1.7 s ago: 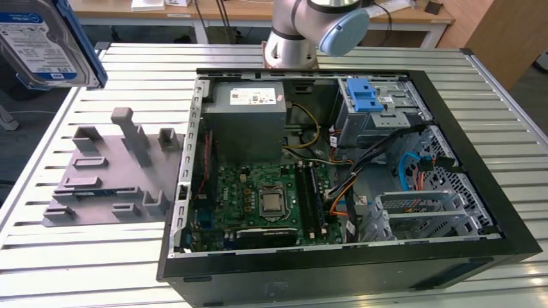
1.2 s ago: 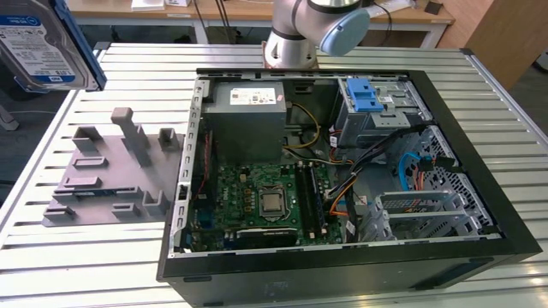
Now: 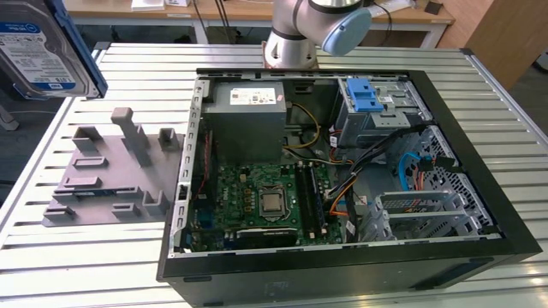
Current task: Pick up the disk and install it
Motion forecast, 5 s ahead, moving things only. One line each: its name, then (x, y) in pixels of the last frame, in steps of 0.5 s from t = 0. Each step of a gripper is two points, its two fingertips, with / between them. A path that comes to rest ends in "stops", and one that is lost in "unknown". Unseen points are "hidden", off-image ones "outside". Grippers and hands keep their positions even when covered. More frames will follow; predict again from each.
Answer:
hard disk in blue caddy: (39, 44) (38, 45) (41, 47) (46, 48) (52, 48) (57, 48) (62, 49) (67, 49) (71, 49) (75, 49) (79, 49)
gripper: outside outside outside (4, 21)/outside (10, 21)/outside (16, 21)/(4, 35) (20, 21)/(9, 35) (26, 21)/(15, 35) (31, 21)/(20, 35) (35, 21)/(24, 35) (39, 22)/(29, 35)

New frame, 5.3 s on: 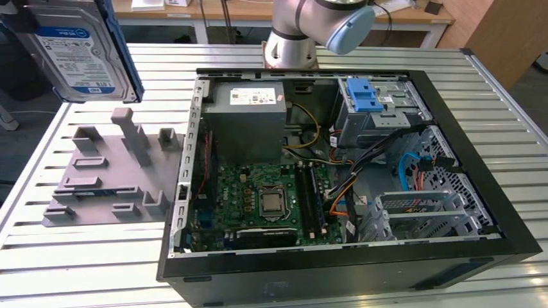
hard disk in blue caddy: (82, 50) (90, 50) (95, 52) (98, 54) (106, 55) (114, 56) (122, 57) (130, 58) (140, 59) (151, 60) (160, 60)
gripper: (42, 22)/(32, 35) (51, 22)/(41, 36) (57, 23)/(48, 37) (58, 26)/(48, 40) (60, 28)/(50, 42) (70, 29)/(61, 43) (83, 30)/(74, 44) (94, 30)/(86, 45) (104, 31)/(97, 45) (115, 32)/(109, 46) (127, 33)/(121, 47)

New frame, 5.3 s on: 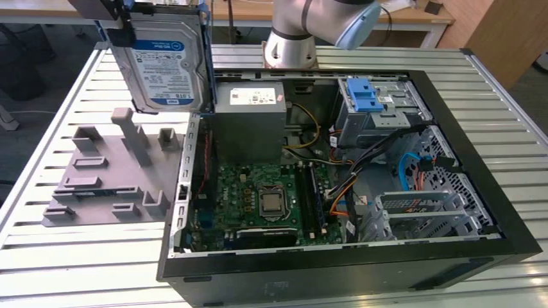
hard disk in blue caddy: (166, 61) (175, 62) (182, 63) (190, 64) (199, 65) (209, 66) (219, 66) (228, 67) (238, 68) (247, 68) (257, 69)
gripper: (133, 33)/(127, 47) (142, 34)/(137, 48) (150, 35)/(145, 50) (159, 37)/(154, 51) (169, 37)/(165, 52) (178, 39)/(174, 53) (186, 40)/(183, 55) (197, 41)/(194, 56) (209, 41)/(207, 56) (218, 42)/(217, 57) (227, 42)/(226, 57)

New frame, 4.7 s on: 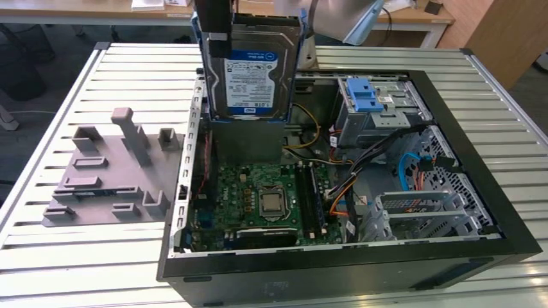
hard disk in blue caddy: (251, 68) (261, 69) (270, 69) (280, 69) (288, 69) (295, 70) (302, 71) (309, 72) (314, 74) (317, 79) (319, 83)
gripper: (221, 42)/(220, 57) (231, 43)/(230, 57) (242, 43)/(241, 58) (251, 43)/(251, 58) (260, 44)/(261, 58) (269, 44)/(270, 58) (275, 44)/(276, 59) (282, 45)/(284, 60) (288, 46)/(290, 61) (290, 51)/(292, 65) (291, 56)/(293, 72)

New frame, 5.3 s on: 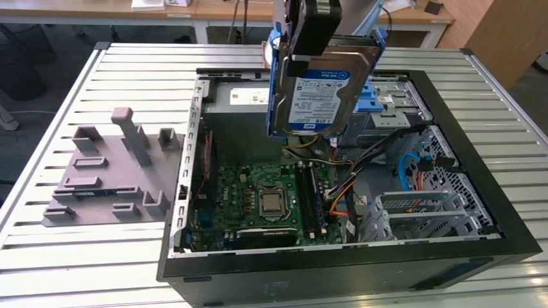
hard disk in blue caddy: (320, 86) (322, 92) (326, 97) (331, 102) (336, 108) (341, 113) (346, 118) (349, 123) (353, 125) (359, 127) (365, 128)
gripper: (292, 59)/(294, 75) (294, 65)/(296, 81) (295, 71)/(298, 88) (297, 77)/(300, 95) (299, 81)/(302, 99) (312, 85)/(316, 103) (317, 92)/(320, 111) (318, 97)/(322, 116) (322, 99)/(327, 119) (328, 100)/(333, 120) (335, 101)/(340, 120)

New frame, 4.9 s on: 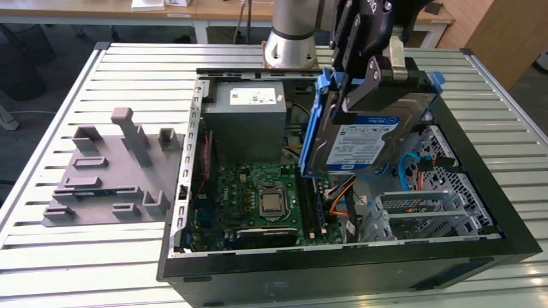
hard disk in blue caddy: (364, 127) (370, 131) (377, 134) (383, 137) (390, 141) (399, 148) (407, 155) (415, 158) (422, 159) (430, 161) (437, 162)
gripper: (334, 101)/(339, 120) (339, 101)/(344, 121) (342, 107)/(347, 127) (350, 111)/(356, 132) (361, 115)/(367, 135) (365, 125)/(371, 147) (378, 131)/(385, 154) (390, 133)/(398, 155) (397, 137)/(406, 159) (408, 136)/(418, 158) (415, 136)/(425, 158)

